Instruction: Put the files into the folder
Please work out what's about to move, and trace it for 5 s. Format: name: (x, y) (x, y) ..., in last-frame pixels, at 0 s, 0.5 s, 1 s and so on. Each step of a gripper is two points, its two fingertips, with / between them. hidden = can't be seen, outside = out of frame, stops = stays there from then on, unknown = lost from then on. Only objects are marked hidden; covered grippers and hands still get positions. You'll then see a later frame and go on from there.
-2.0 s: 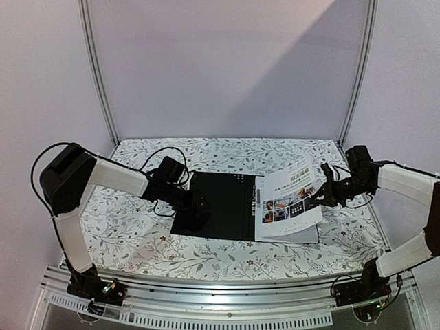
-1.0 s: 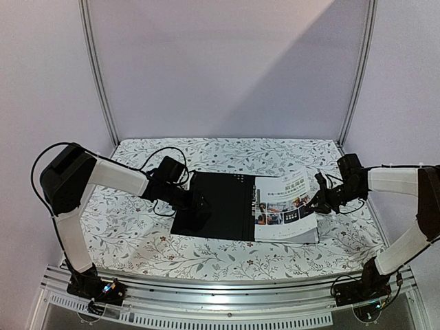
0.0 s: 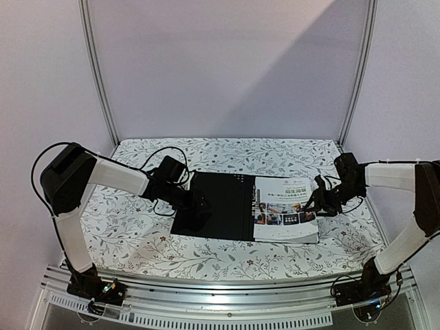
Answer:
black folder: (246, 207) (246, 207) (242, 206) (231, 205) stops
printed brochure sheet: (284, 210) (284, 210) (280, 209) (270, 205) stops
robot's left gripper: (197, 210)/(209, 208) (198, 209)/(210, 208) (212, 203)/(224, 213) (227, 210)/(236, 229) (265, 221)/(267, 242) (287, 224)/(289, 244) (296, 222)/(300, 240) (294, 215)/(300, 233) (294, 216)/(301, 233) (299, 165)/(314, 187) (218, 154)/(232, 156)
robot's right gripper: (304, 210)/(313, 214) (305, 212)/(321, 216) (303, 212)/(319, 216) (283, 196)/(297, 201) (288, 190)/(303, 195) (300, 191)/(315, 197) (303, 187)/(318, 194) (303, 186)/(318, 193) (303, 186)/(317, 194) (305, 178)/(319, 185) (290, 177)/(300, 181)

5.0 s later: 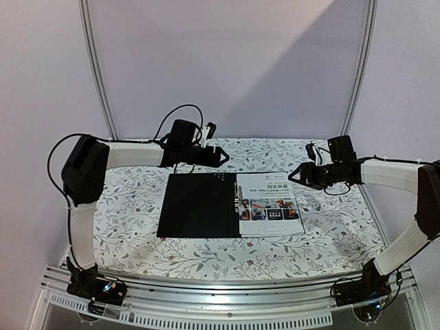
black folder: (230, 205) (230, 205) (230, 205) (231, 204) (231, 204) (231, 204) (232, 204) (238, 205) (243, 206) stops
printed brochure sheet: (267, 205) (267, 205) (267, 205) (269, 205) (269, 205) (269, 205) (270, 205) (276, 203) (280, 201) stops
robot's left gripper: (216, 157)/(230, 159) (229, 184)/(240, 183) (234, 185)/(244, 183) (240, 181)/(247, 178) (243, 184)/(249, 181) (190, 164)/(205, 162) (159, 205)/(176, 205) (174, 217)/(191, 218) (183, 180)/(201, 181) (222, 178)/(233, 176) (243, 189)/(250, 187)
robot's right gripper: (289, 178)/(299, 181) (286, 186)/(295, 189) (287, 189)/(297, 192) (288, 190)/(298, 193) (289, 189)/(299, 192) (289, 190)/(299, 193) (288, 190)/(297, 192) (283, 188)/(293, 191) (263, 179)/(274, 181) (251, 186)/(261, 190) (248, 190)/(256, 193)

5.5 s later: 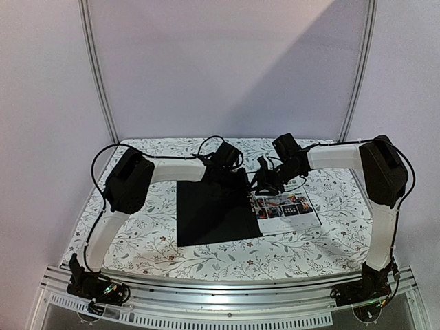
robot's right gripper: (247, 190)/(255, 194) (247, 189)/(254, 192) (249, 192)/(254, 194) (249, 189)/(256, 192) (251, 191)/(256, 193) (255, 190)/(260, 193) (255, 187)/(260, 190) (253, 186)/(257, 189) (253, 189)/(256, 191) (253, 194)/(256, 195) (253, 199)/(255, 201)

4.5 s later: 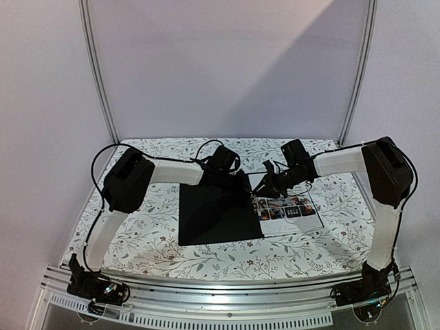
robot's right gripper: (253, 194)/(256, 195) (252, 199)/(255, 202) (248, 186)/(254, 191) (251, 187)/(258, 192) (253, 190)/(256, 193) (253, 191)/(256, 194) (254, 195)/(256, 197) (254, 196)/(256, 199) (254, 198)/(256, 200) (254, 200)/(256, 202) (254, 203)/(256, 205)

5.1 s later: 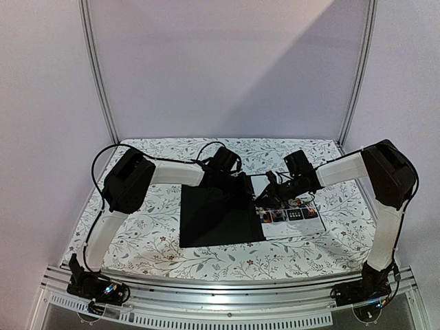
robot's left gripper: (250, 193)/(252, 192) (250, 194)/(252, 193) (250, 194)/(252, 193) (250, 194)/(252, 193) (250, 193)/(251, 193) (250, 193)/(251, 193) (250, 193)/(251, 193) (245, 185)/(253, 183) (207, 152)/(223, 152) (158, 192)/(175, 192) (164, 197)/(180, 196)
robot's right gripper: (255, 204)/(256, 206) (257, 211)/(259, 212) (260, 214)/(262, 214) (263, 215)/(264, 215) (262, 217)/(263, 217) (260, 217)/(262, 218) (258, 220)/(260, 222) (261, 219)/(267, 221) (266, 199)/(274, 200) (248, 198)/(256, 196) (253, 205)/(260, 202)

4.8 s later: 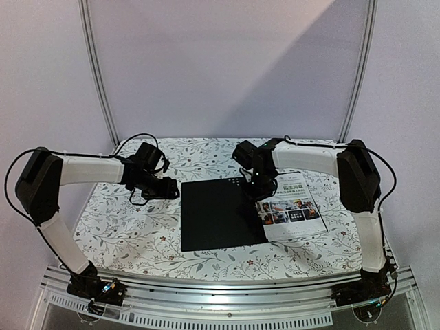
black folder: (247, 210) (247, 210) (248, 212) (247, 204) (246, 201) (246, 201) (248, 203) (249, 206) (244, 208) (222, 208) (219, 204)
printed brochure sheet: (287, 206) (287, 206) (286, 200) (286, 196) (284, 195) (286, 196) (287, 198) (287, 202) (284, 212) (261, 214) (252, 214)
robot's left gripper: (163, 196)/(179, 195) (165, 198)/(180, 198) (162, 199)/(177, 196) (165, 205)/(179, 200) (178, 213)/(191, 206) (185, 212)/(196, 205) (193, 205)/(198, 200) (197, 203)/(198, 202) (190, 197)/(190, 197) (164, 193)/(167, 191) (181, 170)/(193, 165)
robot's right gripper: (251, 202)/(259, 199) (254, 206)/(259, 204) (256, 202)/(257, 202) (257, 190)/(258, 190) (257, 188)/(257, 188) (258, 185)/(258, 184) (257, 194)/(259, 194) (268, 189)/(280, 191) (292, 197)/(305, 201) (289, 202)/(302, 206) (268, 205)/(281, 210)

